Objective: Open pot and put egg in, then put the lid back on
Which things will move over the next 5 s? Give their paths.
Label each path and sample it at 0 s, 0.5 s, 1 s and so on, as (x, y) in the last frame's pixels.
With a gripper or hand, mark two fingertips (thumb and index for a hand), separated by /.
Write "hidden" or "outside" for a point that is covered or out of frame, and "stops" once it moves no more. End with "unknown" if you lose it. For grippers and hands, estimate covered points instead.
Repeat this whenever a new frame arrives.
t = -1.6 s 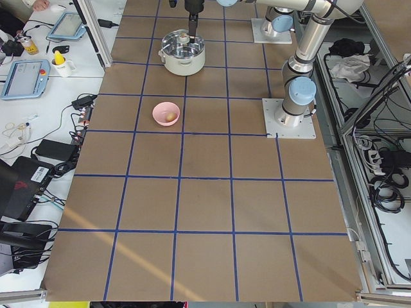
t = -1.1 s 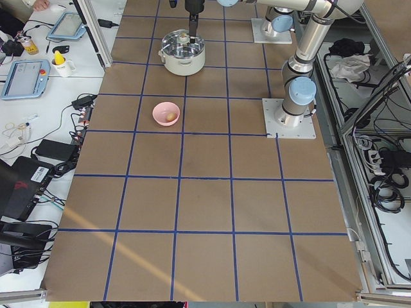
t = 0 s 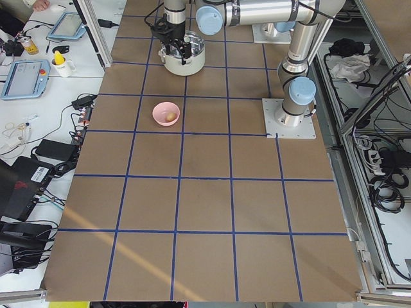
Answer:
glass pot lid: (183, 42) (183, 42) (183, 42) (182, 42) (180, 39) (178, 27) (177, 6) (180, 4) (183, 12) stops
robot's left gripper: (183, 64)/(169, 55) (183, 79)/(166, 73) (178, 93)/(161, 88) (173, 101)/(160, 97) (174, 105)/(162, 102) (174, 108)/(162, 106) (175, 113)/(163, 111) (174, 114)/(164, 113) (176, 115)/(164, 114) (176, 116)/(165, 115) (174, 117)/(166, 116)
robot's right gripper: outside (179, 23)/(183, 13) (180, 39)/(184, 30) (183, 43)/(186, 35) (184, 42)/(185, 38) (179, 29)/(180, 24) outside outside (183, 11)/(185, 7) (185, 18)/(187, 14) (183, 17)/(184, 13)

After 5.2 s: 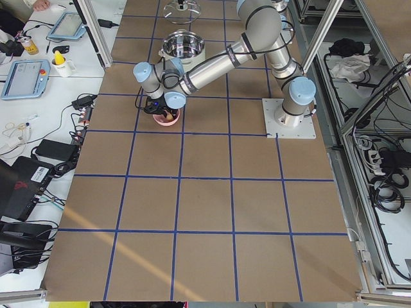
brown egg: (169, 116) (168, 114) (169, 109) (170, 99) (172, 79) (174, 58) (176, 40) (181, 47) (184, 51) stops
robot's left gripper: (175, 118)/(167, 117) (174, 117)/(167, 116) (173, 113)/(165, 112) (176, 102)/(168, 101) (177, 74)/(169, 72) (179, 44)/(171, 42) (181, 42)/(174, 39) (187, 46)/(180, 43) (189, 42)/(178, 36) (175, 45)/(170, 35) (168, 60)/(164, 50)
robot's right gripper: (183, 11)/(184, 7) (184, 7)/(185, 3) (184, 7)/(185, 3) (184, 7)/(185, 3) (184, 7)/(185, 3) (184, 7)/(185, 3) (184, 7)/(184, 3) (184, 7)/(184, 3) (184, 6)/(184, 2) outside outside

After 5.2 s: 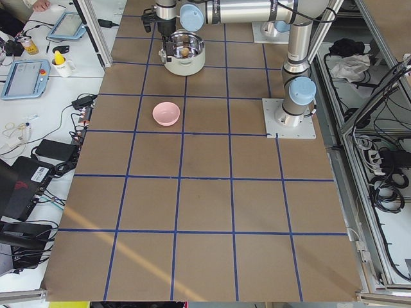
human hand: (46, 8)/(50, 4) (47, 8)/(50, 4) (47, 8)/(50, 4) (47, 8)/(50, 4) (47, 8)/(50, 4) (47, 8)/(50, 4) (45, 11)/(50, 8) (43, 14)/(50, 13) (44, 15)/(51, 14) (47, 13)/(54, 13) (49, 11)/(57, 11)
robot's left gripper: (169, 62)/(166, 52) (174, 52)/(173, 40) (182, 49)/(183, 37) (178, 49)/(179, 37) (181, 47)/(183, 34) (185, 51)/(186, 38) stops
robot's right gripper: (189, 2)/outside (187, 23)/(189, 18) (187, 37)/(188, 33) (188, 42)/(189, 37) (187, 42)/(188, 37) (186, 41)/(187, 36) (185, 40)/(186, 36) (184, 41)/(185, 36) (184, 42)/(185, 37) (185, 42)/(186, 38) (179, 36)/(182, 29)

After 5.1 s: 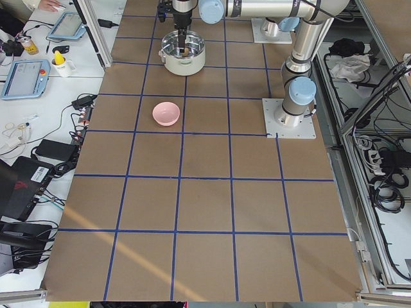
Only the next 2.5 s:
robot's right gripper: (177, 31)/(180, 24) (183, 6)/outside outside outside stops

